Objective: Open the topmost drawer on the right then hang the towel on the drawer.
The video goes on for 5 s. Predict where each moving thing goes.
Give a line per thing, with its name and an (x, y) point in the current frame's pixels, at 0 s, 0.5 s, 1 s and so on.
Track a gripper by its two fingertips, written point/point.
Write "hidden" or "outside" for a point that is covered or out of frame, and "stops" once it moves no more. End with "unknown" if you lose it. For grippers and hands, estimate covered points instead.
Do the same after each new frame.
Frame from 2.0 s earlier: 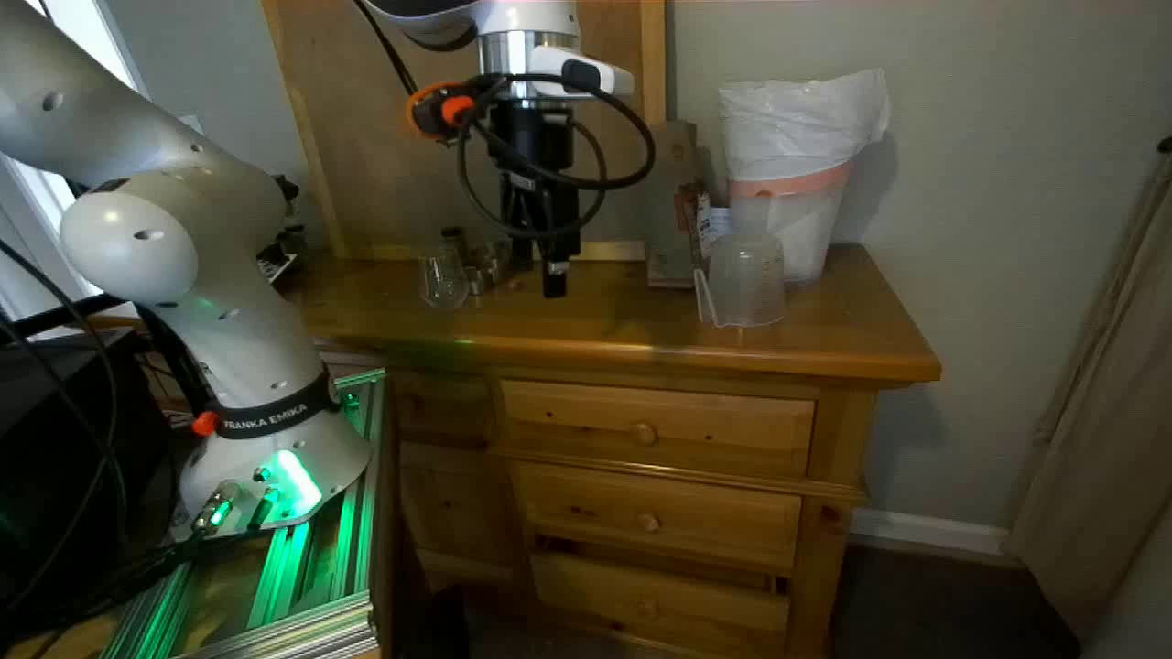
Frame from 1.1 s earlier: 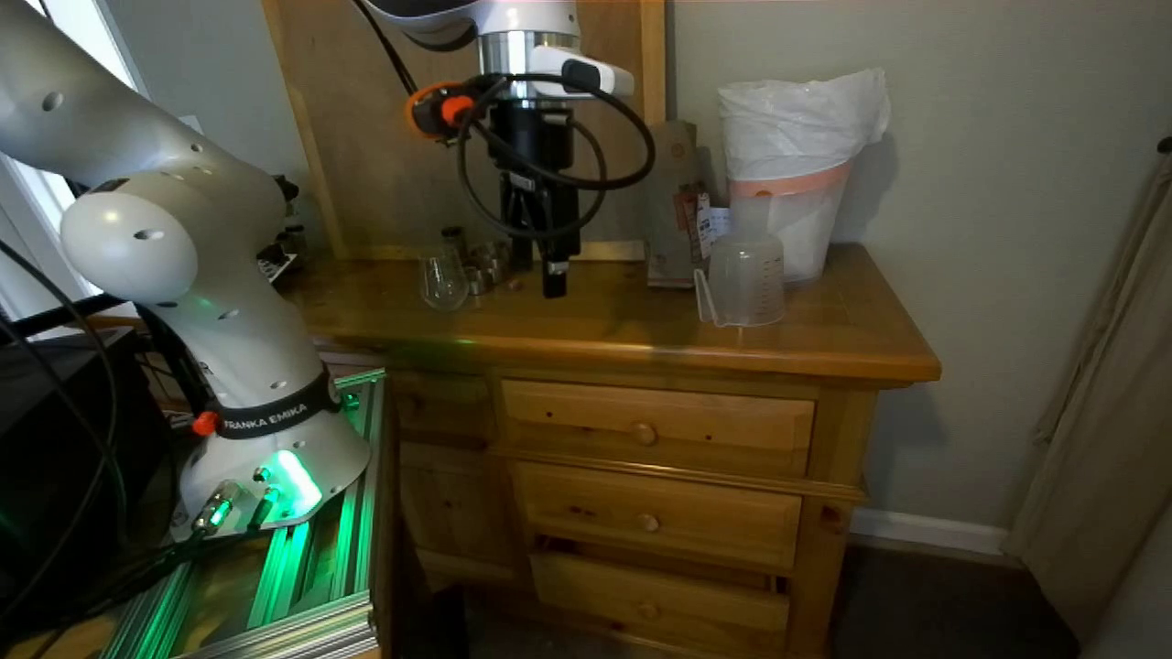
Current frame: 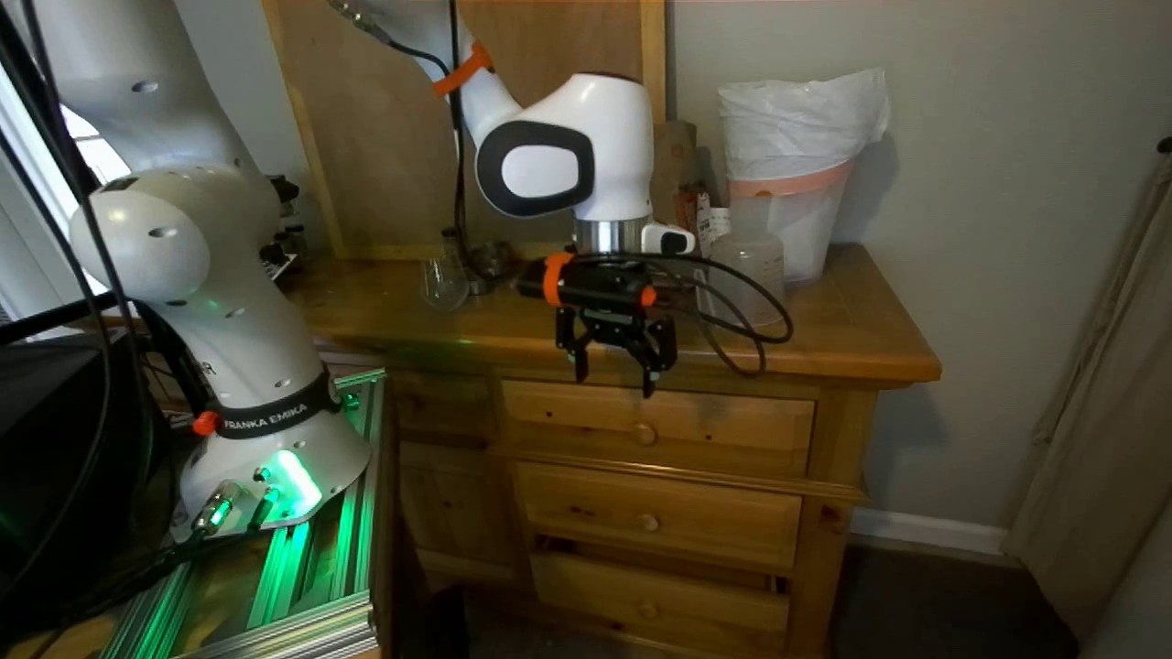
gripper: (647, 392)/(586, 379) (653, 402)/(592, 389) (654, 390)/(596, 379) (646, 418)/(589, 406) (644, 424)/(589, 412) (641, 433)/(588, 422) (649, 439)/(598, 427) (655, 439)/(605, 428) (659, 431)/(611, 420) (654, 432)/(622, 424) (655, 436)/(606, 425)

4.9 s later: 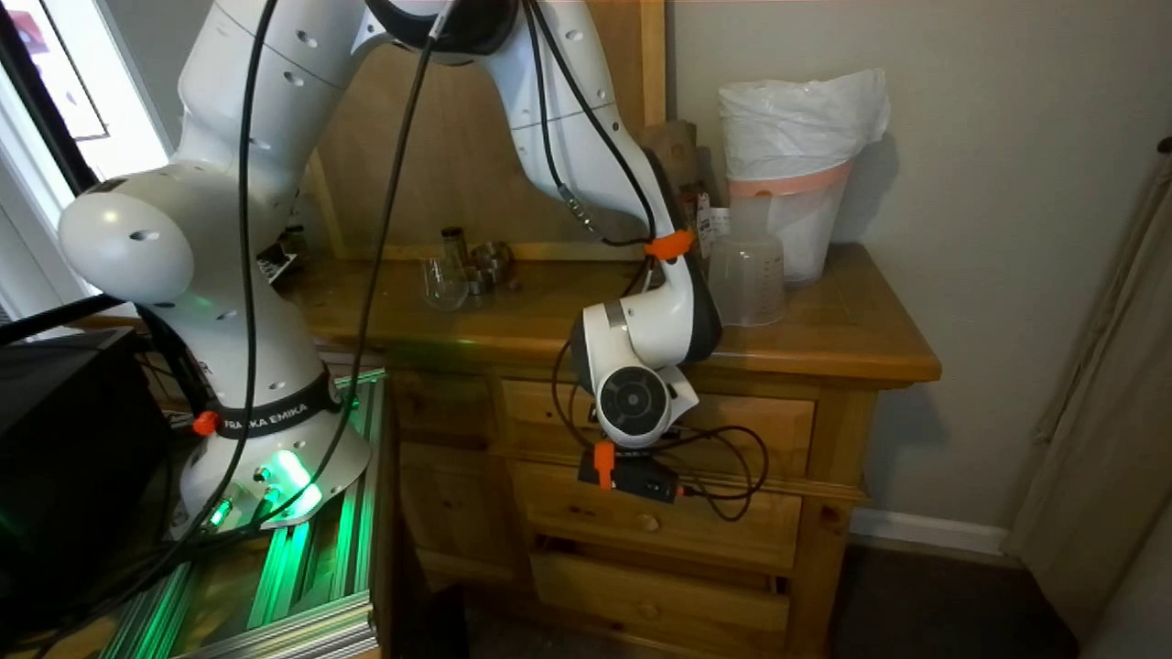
wooden drawer with round knob: (654, 428) (654, 428) (654, 429) (654, 431) (653, 436) (651, 446) (650, 455) (648, 460) stops
gripper: (656, 434)/(608, 423) (653, 438)/(611, 428) (652, 438)/(627, 432) (653, 438)/(627, 433) (650, 450)/(624, 443) (644, 473)/(616, 466) (640, 491)/(612, 482) (639, 502)/(610, 494) (638, 512)/(608, 502) (671, 545)/(612, 525) (686, 513)/(621, 499)

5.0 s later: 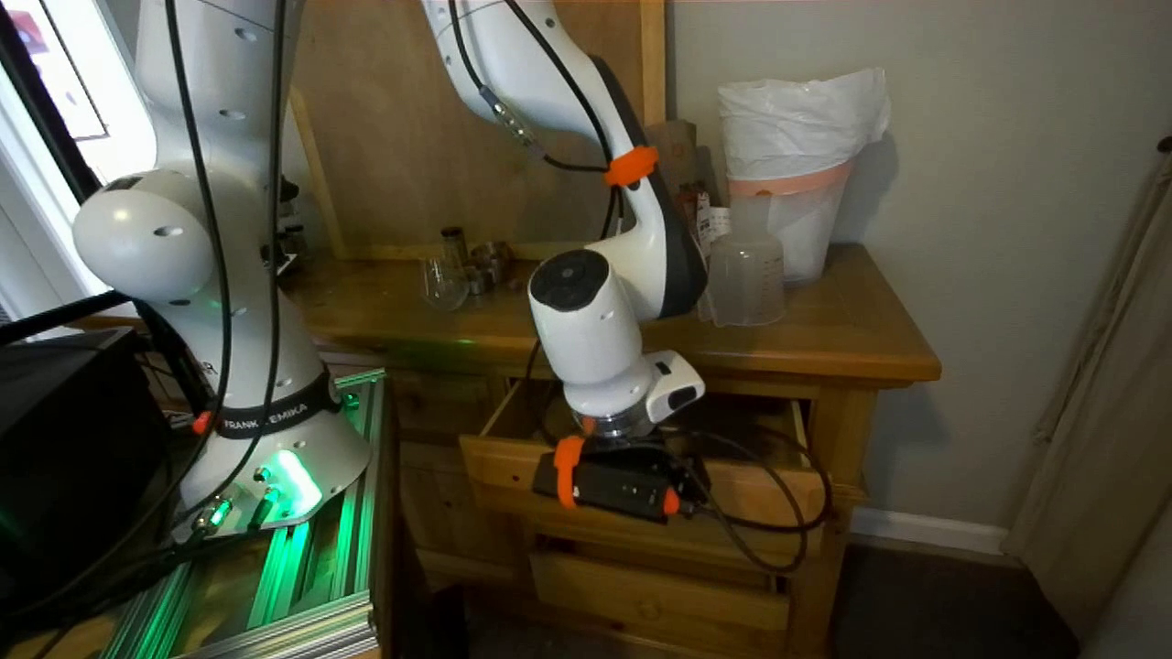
gripper: (686, 513)/(621, 499) (673, 461)/(612, 454) (662, 436)/(604, 431) (654, 422)/(597, 421) (630, 411)/(574, 412) (627, 400)/(572, 400) (626, 408)/(572, 403) (626, 408)/(571, 404) (621, 411)/(567, 405) (612, 422)/(560, 414) (621, 435)/(569, 426)

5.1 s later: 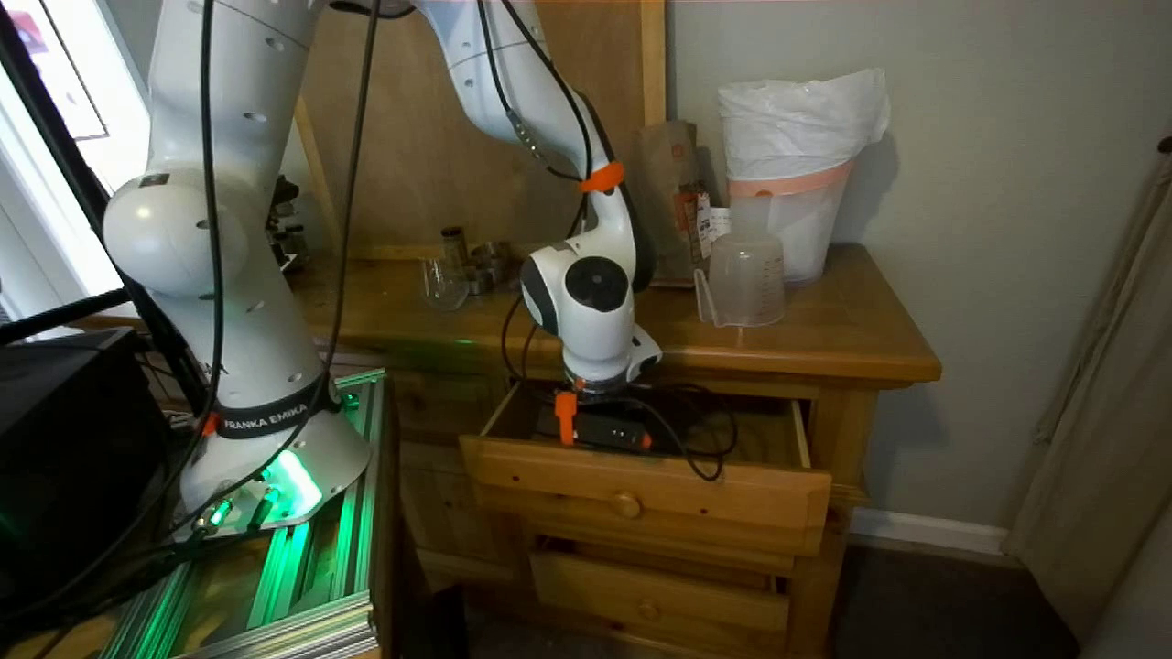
gripper: (623, 438)/(572, 428) (628, 445)/(578, 434) (631, 457)/(581, 446) (629, 464)/(580, 452) (631, 472)/(582, 461) (633, 477)/(584, 466) (638, 482)/(589, 470) (630, 483)/(603, 476) (619, 480)/(615, 479) (622, 477)/(619, 477) (626, 460)/(623, 459)

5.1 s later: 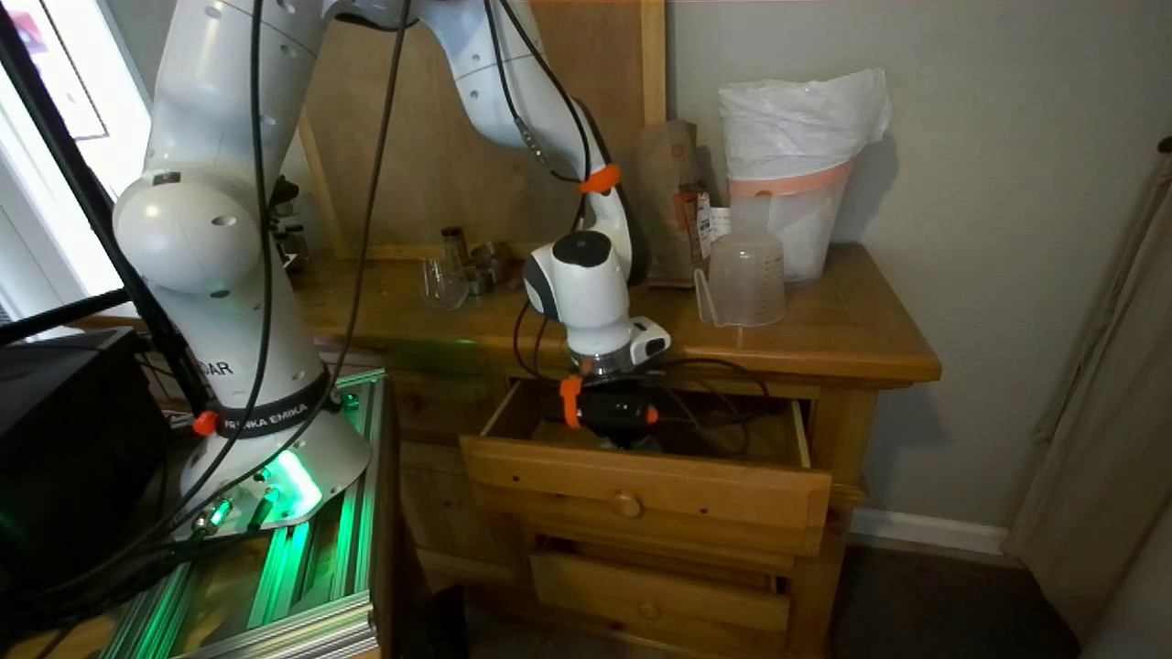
small white towel: (630, 456) (632, 446) (629, 442) (626, 440) (626, 444) (624, 455) (624, 463) (624, 472) stops
gripper: (627, 453)/(625, 453) (630, 441)/(627, 441) (625, 437)/(622, 437) (623, 431)/(621, 431) (625, 439)/(623, 439) (630, 457)/(628, 457) (619, 467)/(610, 464) (629, 468)/(593, 455) (641, 467)/(587, 450) (639, 463)/(576, 446) (661, 427)/(594, 413)

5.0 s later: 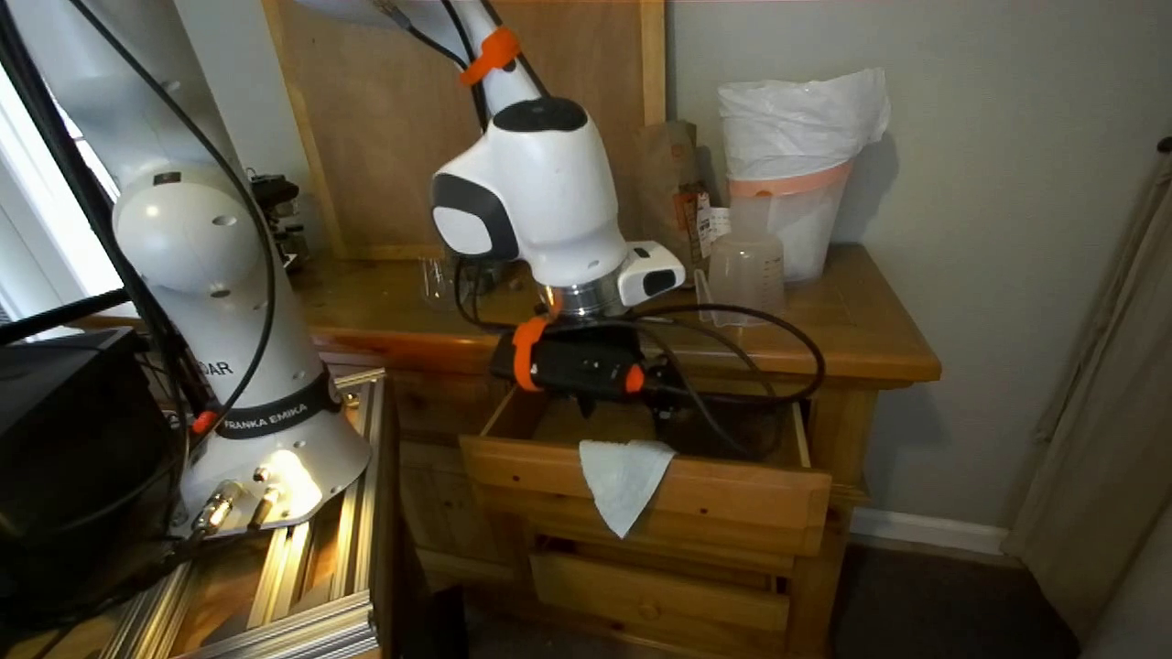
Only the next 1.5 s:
gripper: (661, 427)/(594, 413) (688, 354)/(619, 350) (663, 265)/(594, 268) (639, 222)/(571, 230)

